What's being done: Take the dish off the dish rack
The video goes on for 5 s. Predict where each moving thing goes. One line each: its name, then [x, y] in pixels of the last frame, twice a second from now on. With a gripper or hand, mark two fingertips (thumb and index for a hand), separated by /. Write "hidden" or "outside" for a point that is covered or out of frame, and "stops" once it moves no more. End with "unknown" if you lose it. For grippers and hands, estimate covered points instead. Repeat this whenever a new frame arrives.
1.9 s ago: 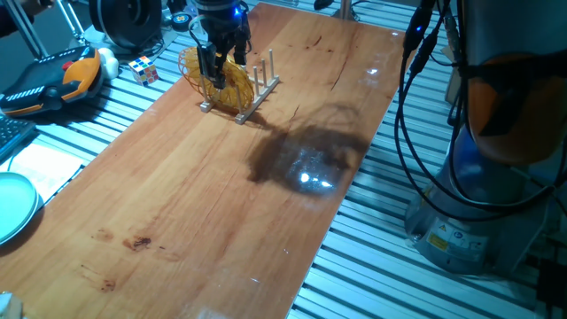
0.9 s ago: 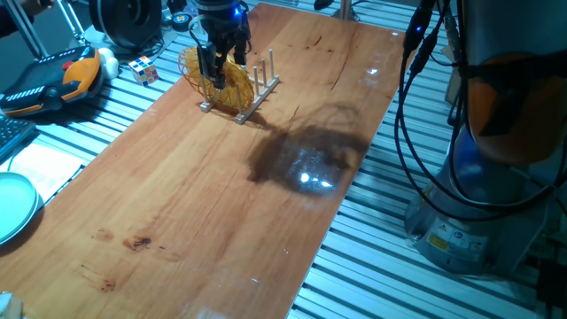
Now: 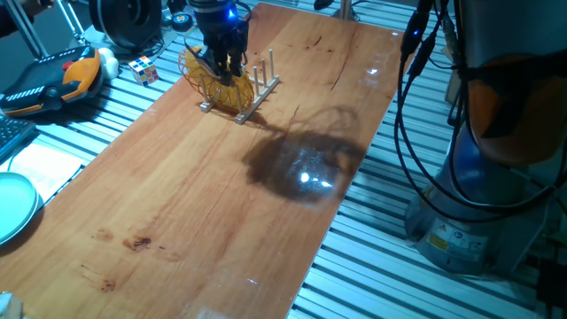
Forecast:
gripper: [227, 83]/[235, 76] [232, 79]/[232, 79] [232, 79]/[232, 79] [232, 80]/[232, 80] [234, 78]/[234, 78] [240, 76]/[240, 76] [241, 76]/[241, 76] [241, 77]/[241, 77] stops

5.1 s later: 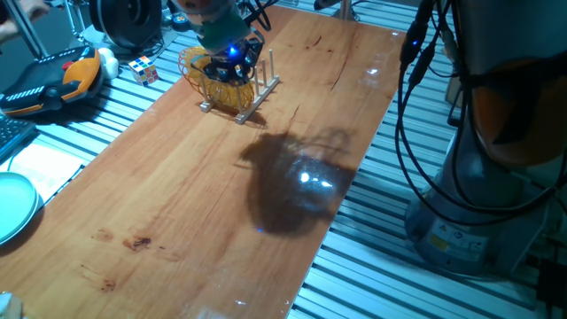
human hand: [39, 14]/[48, 8] [46, 10]/[55, 6] [50, 9]/[61, 7] [53, 8]/[63, 8] [53, 7]/[64, 7] [53, 7]/[64, 6] [53, 7]/[64, 6] outside outside outside outside

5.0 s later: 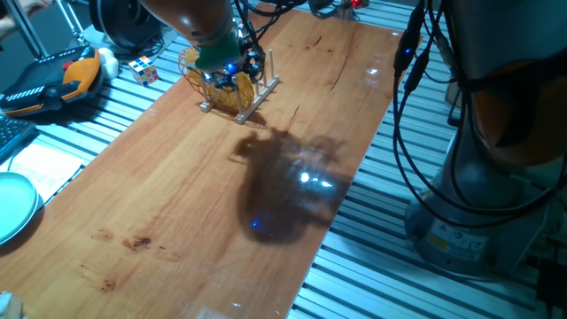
yellow wicker dish: [216, 81] [216, 81] [216, 81] [216, 81] [216, 81] [214, 81] [213, 79] [211, 77] [210, 75] [209, 69] [207, 63]
gripper: [236, 87]/[252, 81] [237, 84]/[252, 79] [237, 84]/[252, 78] [239, 86]/[254, 80] [242, 87]/[255, 83] [247, 86]/[252, 85] [247, 88]/[250, 87] [246, 87]/[249, 86] [244, 84]/[247, 82] [243, 80]/[246, 79] [242, 76]/[244, 75]

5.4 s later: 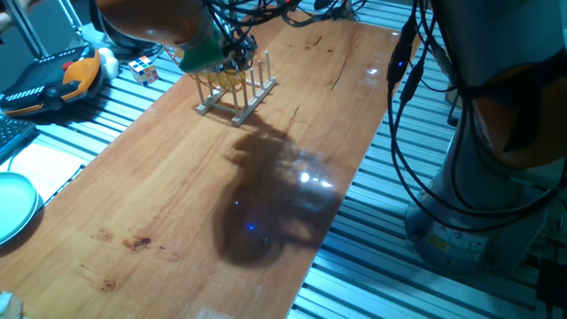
yellow wicker dish: [206, 58] [205, 51] [204, 47] [202, 46] [196, 51] [186, 74] [181, 88] [180, 94] [181, 95] [183, 96] [174, 112]
human hand: outside outside outside outside outside outside outside [32, 12]/[43, 4] [33, 13]/[44, 5] [41, 19]/[53, 11] [38, 22]/[49, 14]
gripper: [240, 67]/[243, 66] [241, 58]/[244, 57] [240, 54]/[243, 53] [240, 52]/[243, 50] [235, 59]/[238, 58] [225, 80]/[228, 79] [220, 95]/[223, 94] [219, 101]/[222, 100] [219, 101]/[222, 100] [218, 104]/[221, 104] [205, 120]/[208, 119]

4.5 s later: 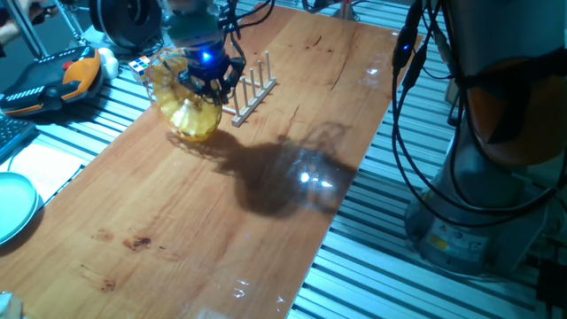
yellow wicker dish: [183, 96] [174, 112] [168, 125] [162, 138] [159, 141] [159, 142] [159, 142] [158, 143] [151, 145] [144, 153] [138, 158]
human hand: [41, 19]/[53, 11] [38, 22]/[49, 14] [35, 24]/[45, 15] [33, 26]/[42, 15] [33, 27]/[42, 16] [34, 27]/[43, 16] [36, 27]/[46, 17] [40, 25]/[52, 17] [40, 26]/[52, 18] [38, 28]/[48, 20] [37, 29]/[46, 22]
gripper: [219, 102]/[222, 101] [208, 116]/[211, 116] [198, 134]/[201, 133] [195, 144]/[198, 143] [192, 149]/[195, 148] [189, 150]/[192, 150] [189, 152]/[192, 152] [189, 151]/[192, 151] [187, 153]/[190, 153] [174, 160]/[177, 160] [166, 168]/[169, 168]

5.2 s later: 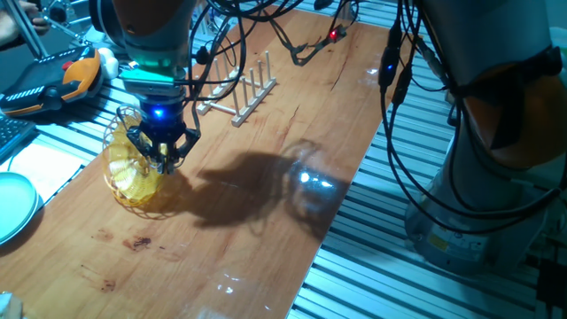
yellow wicker dish: [136, 159] [137, 162] [138, 163] [140, 171] [142, 177] [142, 175] [144, 173] [146, 170] stops
gripper: [164, 169]/[167, 169] [163, 172]/[167, 172] [164, 173]/[167, 173] [165, 174]/[168, 174] [163, 175]/[172, 175] [166, 176]/[174, 177] [167, 176]/[177, 177] [169, 176]/[180, 177] [171, 175]/[186, 176] [170, 169]/[185, 171] [173, 147]/[184, 146]

